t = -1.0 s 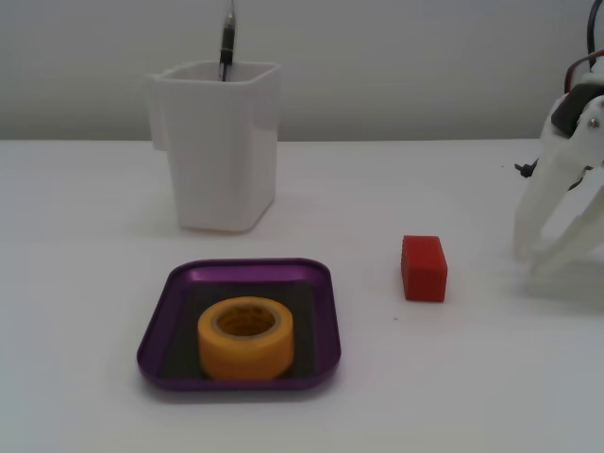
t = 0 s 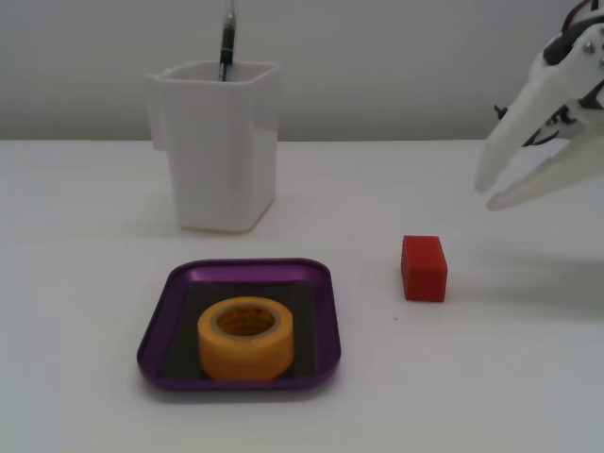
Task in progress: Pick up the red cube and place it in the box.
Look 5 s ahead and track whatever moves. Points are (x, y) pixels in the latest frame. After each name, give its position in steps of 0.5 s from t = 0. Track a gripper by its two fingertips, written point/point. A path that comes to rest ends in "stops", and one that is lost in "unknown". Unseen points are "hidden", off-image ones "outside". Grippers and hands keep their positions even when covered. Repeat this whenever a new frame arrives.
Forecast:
red cube: (424, 268) (424, 268) (424, 268) (434, 267) (441, 193) (406, 83) (315, 176) (273, 255) (269, 278) (256, 281) (256, 281)
gripper: (487, 198)/(487, 198) (463, 208)/(444, 200) (467, 275)/(403, 271) (451, 302)/(424, 301) (444, 244)/(430, 242) (410, 77)/(398, 62) (288, 252)/(276, 245) (281, 298)/(268, 293) (280, 312)/(254, 301) (271, 111)/(220, 69) (458, 84)/(409, 49)

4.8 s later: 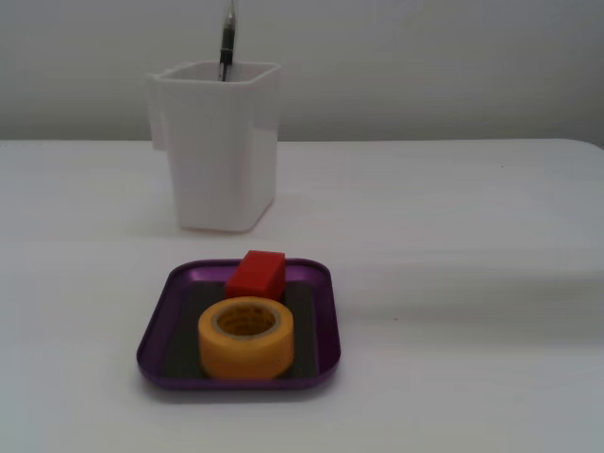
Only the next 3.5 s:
gripper: (392, 36)/outside (495, 181)/(452, 151) (513, 287)/(480, 266) (525, 295)/(522, 293) stops

